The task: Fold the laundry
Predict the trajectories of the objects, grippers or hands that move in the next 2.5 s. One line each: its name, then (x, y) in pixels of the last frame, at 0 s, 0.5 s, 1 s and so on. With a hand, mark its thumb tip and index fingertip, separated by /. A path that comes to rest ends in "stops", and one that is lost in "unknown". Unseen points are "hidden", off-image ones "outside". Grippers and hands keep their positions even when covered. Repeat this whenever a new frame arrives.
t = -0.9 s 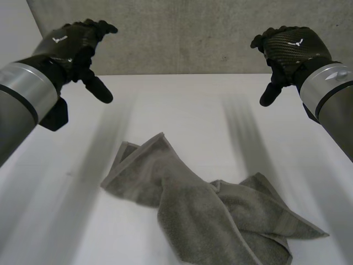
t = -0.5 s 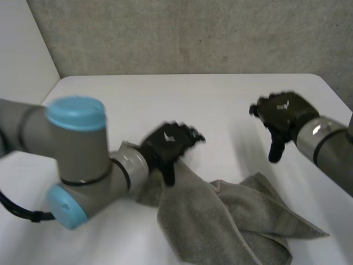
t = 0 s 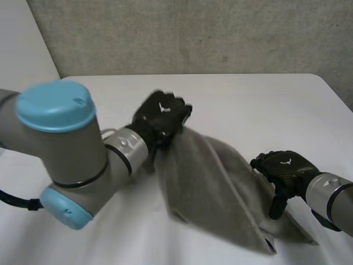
gray towel: (206, 185) (195, 177) (205, 62) (180, 141) (196, 144) (211, 149)
left hand: (172, 136)/(190, 112) (157, 126)/(168, 103) (121, 34)/(133, 7) (126, 145)/(149, 96) (153, 150)/(175, 102) (174, 156)/(185, 119)
right hand: (273, 217)/(252, 166) (250, 224)/(243, 171) (283, 36)/(273, 10) (249, 93)/(239, 76) (247, 67)/(232, 45) (253, 56)/(239, 33)

